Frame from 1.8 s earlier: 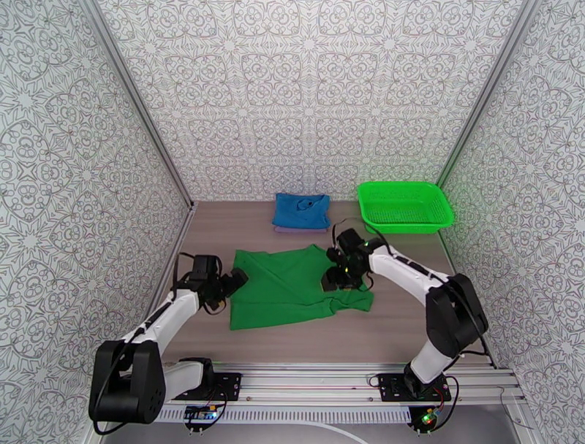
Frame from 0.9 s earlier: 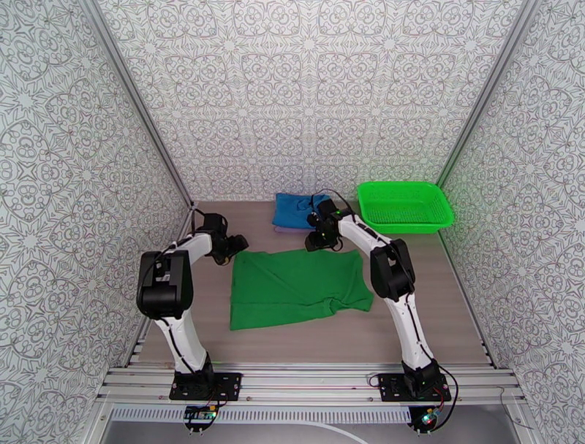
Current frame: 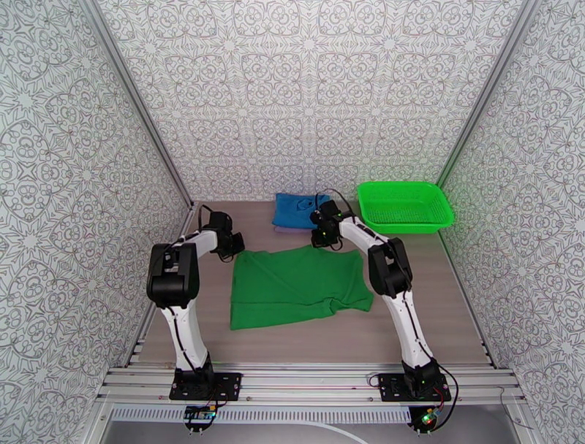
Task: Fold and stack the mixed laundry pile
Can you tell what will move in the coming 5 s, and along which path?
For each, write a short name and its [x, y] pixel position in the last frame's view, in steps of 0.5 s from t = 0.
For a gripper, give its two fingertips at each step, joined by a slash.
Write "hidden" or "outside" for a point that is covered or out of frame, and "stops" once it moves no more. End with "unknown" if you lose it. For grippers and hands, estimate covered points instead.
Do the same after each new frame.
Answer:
green T-shirt: [296, 284] [296, 279] [298, 284] [303, 289] [303, 289] [303, 289] [303, 289] [303, 289] [303, 289] [313, 288] [325, 285]
left gripper: [242, 250]/[240, 249] [240, 241]/[239, 239] [241, 259]/[239, 257] [244, 279]/[240, 274] [245, 274]/[238, 264] [248, 267]/[241, 259] [246, 270]/[239, 262] [246, 270]/[241, 265] [247, 271]/[245, 270] [260, 270]/[258, 269] [291, 253]/[289, 251]
right gripper: [314, 246]/[314, 243] [316, 241]/[317, 238] [321, 257]/[322, 254] [325, 274]/[325, 269] [309, 289]/[310, 277] [239, 330]/[236, 315] [224, 330]/[224, 315] [229, 327]/[229, 318] [232, 327]/[232, 323] [247, 329]/[247, 325] [283, 321]/[283, 317]

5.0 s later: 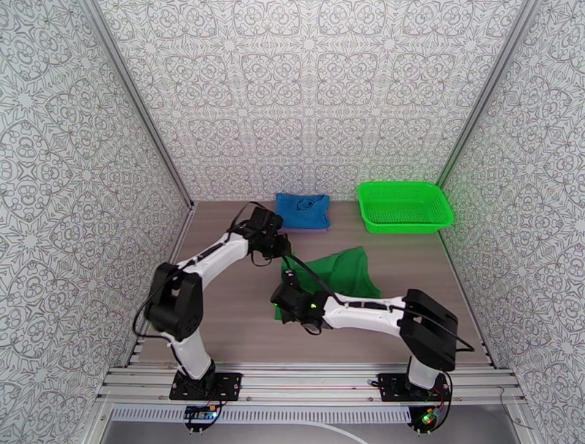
left gripper: [291, 253]/[289, 251] [316, 258]/[314, 256] [320, 259]/[322, 249] [317, 239]/[319, 227] [307, 272]/[307, 267] [311, 264]/[311, 260] [315, 253]/[316, 247] [303, 248]/[304, 240] [295, 268]/[295, 265] [301, 250]/[302, 245] [297, 255]/[297, 239]
right gripper: [283, 321]/[283, 317] [309, 322]/[309, 319] [316, 321]/[315, 312] [326, 304]/[323, 290] [321, 313]/[320, 306] [311, 309]/[311, 304] [306, 293]/[306, 285] [327, 263]/[328, 255] [332, 267]/[332, 263] [336, 272]/[337, 267] [342, 265]/[348, 254]

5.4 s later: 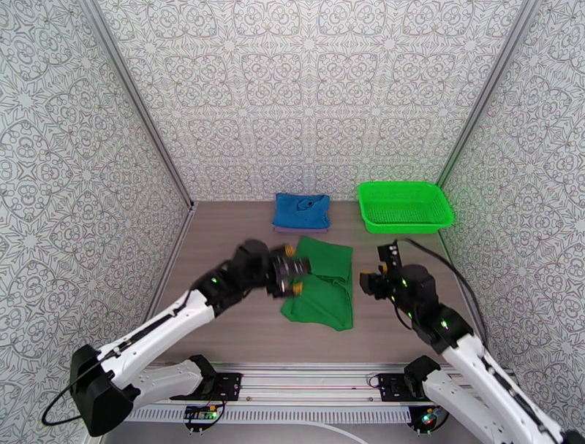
green T-shirt: [320, 283] [320, 283] [320, 283] [320, 283] [320, 282] [320, 274] [323, 264] stops
left gripper: [299, 290]/[290, 249] [284, 318]/[282, 305] [287, 318]/[285, 309] [289, 318]/[288, 312] [290, 314]/[289, 311] [291, 294]/[290, 291] [296, 253]/[296, 249] [299, 250]/[298, 245] [300, 248]/[300, 241] [297, 251]/[300, 242] [295, 260]/[300, 250]
right gripper: [363, 275]/[384, 270] [355, 289]/[370, 290] [353, 308]/[360, 302] [351, 327]/[350, 315] [346, 321]/[346, 317] [348, 298]/[348, 294] [349, 260]/[349, 256] [348, 253]/[347, 246] [347, 250]/[346, 240] [344, 260]/[346, 249] [340, 268]/[345, 258]

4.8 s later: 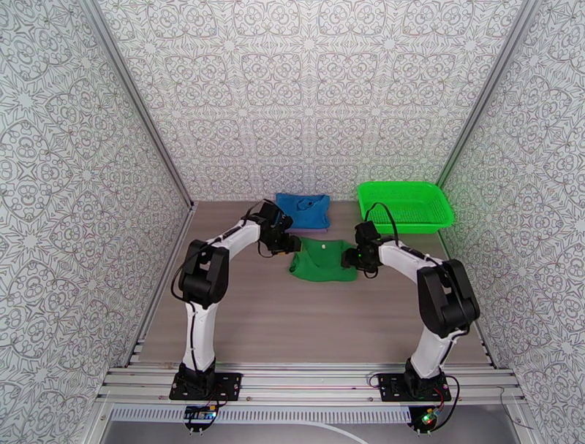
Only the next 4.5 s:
green T-shirt: [324, 260] [324, 260] [327, 260] [320, 244] [307, 218] [299, 204] stops
left gripper: [295, 252]/[300, 243] [299, 260]/[303, 251] [307, 261]/[309, 256] [302, 245]/[302, 242] [286, 217]/[286, 213] [278, 203]/[279, 198] [282, 209]/[283, 202] [268, 213]/[259, 207] [226, 215]/[192, 215] [225, 273]/[187, 279]
right gripper: [343, 266]/[346, 255] [341, 267]/[345, 258] [343, 265]/[345, 259] [337, 250]/[338, 246] [326, 227]/[327, 223] [318, 214]/[318, 209] [314, 215]/[315, 208] [328, 220]/[341, 215] [370, 230]/[414, 233] [377, 266]/[413, 267]

